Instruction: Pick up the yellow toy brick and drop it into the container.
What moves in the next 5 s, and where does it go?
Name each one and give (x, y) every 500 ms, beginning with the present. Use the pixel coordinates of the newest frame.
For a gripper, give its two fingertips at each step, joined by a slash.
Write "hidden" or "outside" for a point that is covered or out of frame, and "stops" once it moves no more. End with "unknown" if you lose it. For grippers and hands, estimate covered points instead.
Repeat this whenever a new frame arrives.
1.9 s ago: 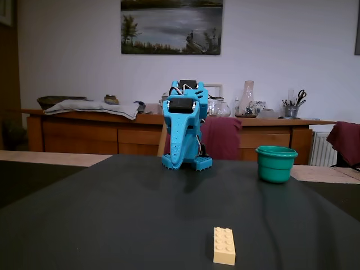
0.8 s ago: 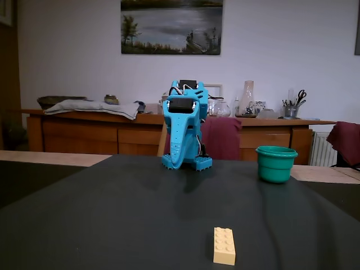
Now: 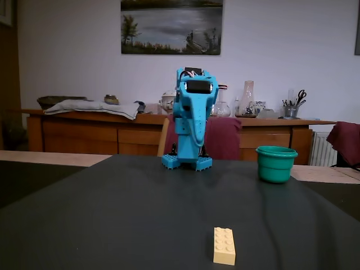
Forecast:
gripper: (201, 141)/(201, 141) (214, 117)/(214, 116) (219, 136)/(220, 136) (231, 159)/(232, 158) (232, 172)/(233, 172) (228, 198)/(229, 198) (226, 203)/(233, 202) (222, 216)/(259, 216) (209, 217)/(263, 217) (206, 238)/(257, 240) (206, 255)/(258, 257)

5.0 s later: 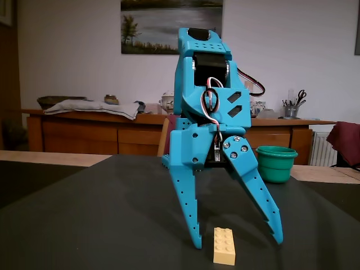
yellow toy brick: (224, 246) (212, 243) (229, 208) (283, 112) (283, 107) (283, 109) (282, 118) hidden hidden hidden hidden
gripper: (206, 255)/(258, 257) (206, 256)/(215, 256) (224, 219)/(234, 219) (280, 113)/(286, 112) (280, 109)/(284, 107) (280, 109)/(284, 107) (280, 121)/(284, 120) (276, 125)/(281, 124) (276, 125)/(280, 124) (240, 55)/(241, 55) (184, 66)/(184, 65)

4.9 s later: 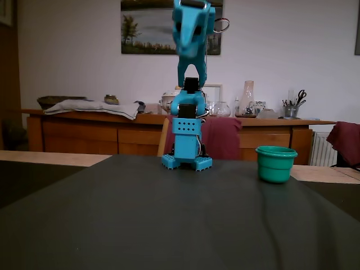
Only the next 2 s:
gripper: (187, 44)/(187, 44) (179, 145)/(179, 145) (180, 153)/(180, 153) (180, 167)/(180, 167) (180, 168)/(180, 168)

